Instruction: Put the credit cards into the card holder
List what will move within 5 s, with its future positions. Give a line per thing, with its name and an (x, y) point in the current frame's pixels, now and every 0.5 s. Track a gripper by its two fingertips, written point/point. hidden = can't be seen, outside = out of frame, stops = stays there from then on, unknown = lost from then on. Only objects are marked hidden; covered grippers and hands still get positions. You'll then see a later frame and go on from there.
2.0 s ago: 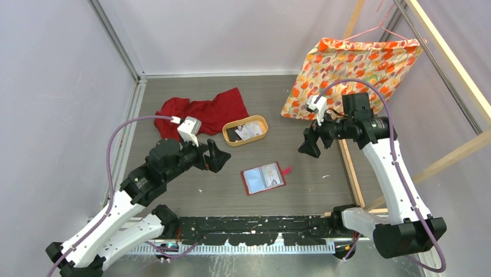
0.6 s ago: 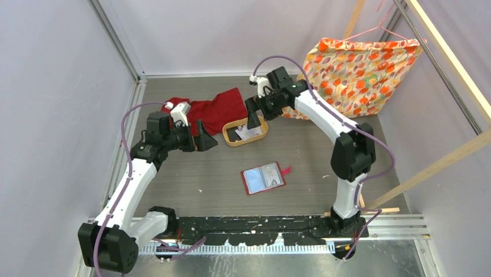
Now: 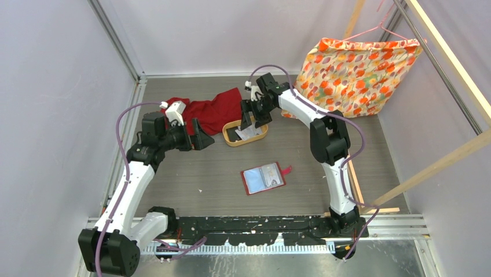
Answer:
white credit card: (246, 132) (246, 132) (245, 133) (242, 133) (243, 132) (253, 136) (263, 141) (268, 144) (268, 145) (263, 141) (268, 162)
robot's left gripper: (197, 141)/(214, 140) (197, 141)/(213, 140) (196, 140)/(213, 139) (196, 140)/(213, 139) (197, 140)/(213, 139) (212, 139)/(221, 140) (243, 151)/(250, 159) (260, 149)/(266, 152) (263, 143)/(263, 144) (257, 141)/(257, 141) (263, 160)/(263, 160)
robot's right gripper: (241, 130)/(255, 128) (241, 132)/(253, 131) (242, 137)/(250, 136) (243, 133)/(244, 132) (242, 128)/(242, 128) (254, 139)/(254, 139) (274, 143)/(274, 143) (272, 141)/(272, 141) (271, 143)/(271, 143) (272, 148)/(271, 145) (270, 153)/(270, 147)

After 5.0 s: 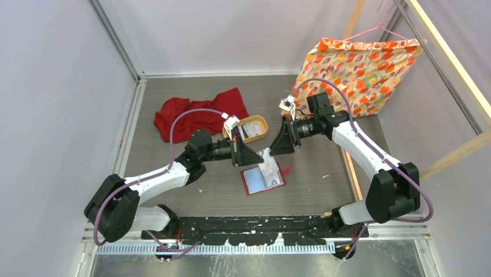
white credit card: (268, 162) (268, 168) (267, 167) (266, 166) (267, 167) (273, 173) (277, 177) (271, 173) (268, 167) stops
robot's left gripper: (263, 159)/(263, 159) (264, 164)/(264, 164) (263, 162)/(263, 162) (259, 162)/(262, 164) (241, 162)/(250, 169) (231, 170)/(242, 175) (234, 176)/(244, 178) (236, 180)/(245, 180) (242, 181)/(246, 180) (248, 181)/(252, 181) (251, 180)/(253, 180)
robot's right gripper: (271, 153)/(271, 147) (268, 154)/(268, 151) (267, 157)/(267, 156) (266, 159)/(266, 159) (268, 158)/(268, 158) (273, 166)/(273, 166) (278, 171)/(278, 171) (273, 166)/(273, 166) (271, 160)/(271, 160) stops

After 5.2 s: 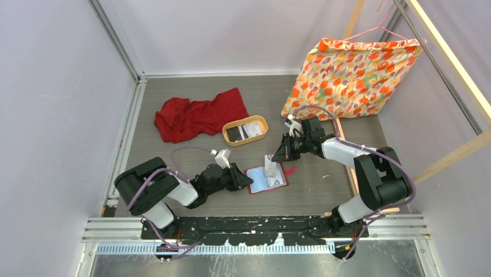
white credit card: (270, 167) (270, 172) (268, 176) (267, 178) (266, 180) (264, 182) (263, 182) (262, 182) (261, 182) stops
robot's right gripper: (273, 160)/(273, 160) (272, 167)/(272, 167) (270, 170)/(270, 170) (269, 171)/(269, 171) (267, 174)/(267, 174) (263, 175)/(264, 175) (262, 175)/(266, 176) (263, 176)/(267, 176) (263, 178)/(268, 178) (259, 182)/(265, 180) (257, 183)/(263, 181)

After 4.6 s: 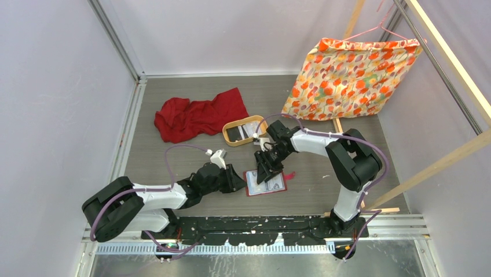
robot's left gripper: (243, 183)/(246, 183) (242, 182)/(246, 182) (239, 180)/(247, 180) (242, 181)/(249, 181) (242, 182)/(250, 181) (245, 183)/(251, 182) (246, 182)/(252, 181) (247, 182)/(252, 182) stops

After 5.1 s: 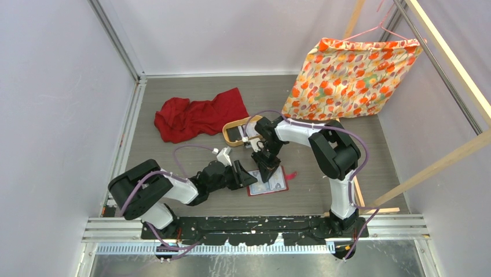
red card holder: (267, 181) (270, 181) (270, 181) (266, 181) (259, 180) (255, 179) stops
robot's left gripper: (251, 181)/(257, 179) (255, 179)/(260, 177) (262, 178)/(264, 177) (261, 179)/(261, 179) (252, 173)/(252, 173) (256, 178)/(262, 178) (261, 178)/(269, 179) (240, 159)/(256, 164) (216, 137)/(232, 136) (227, 127)/(239, 123) (228, 130)/(240, 127)
robot's right gripper: (264, 182)/(265, 181) (267, 182)/(268, 181) (267, 182)/(269, 181) (267, 175)/(269, 173) (272, 160)/(274, 159) (274, 158)/(276, 157) (275, 158)/(277, 157) (276, 155)/(277, 153) (271, 146)/(276, 134) (273, 146)/(278, 137) (273, 146)/(279, 140)

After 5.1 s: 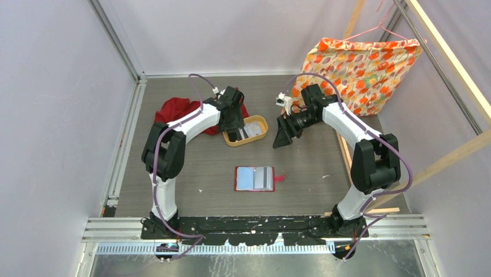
black credit card: (233, 134) (233, 134) (234, 134) (236, 134) (238, 133) (239, 131) (241, 129) stops
robot's left gripper: (228, 130)/(240, 127) (227, 133)/(240, 129) (227, 134)/(238, 131) (230, 133)/(240, 130) (231, 132)/(240, 127) (236, 128)/(243, 124) (238, 119)/(243, 115) stops
robot's right gripper: (274, 146)/(279, 140) (274, 147)/(280, 141) (274, 147)/(280, 141) (274, 146)/(280, 141) (272, 146)/(277, 141) (257, 127)/(262, 126) (249, 125)/(253, 125) (244, 124)/(248, 125) (243, 125)/(246, 127) (242, 122)/(245, 125) (241, 121)/(244, 125)

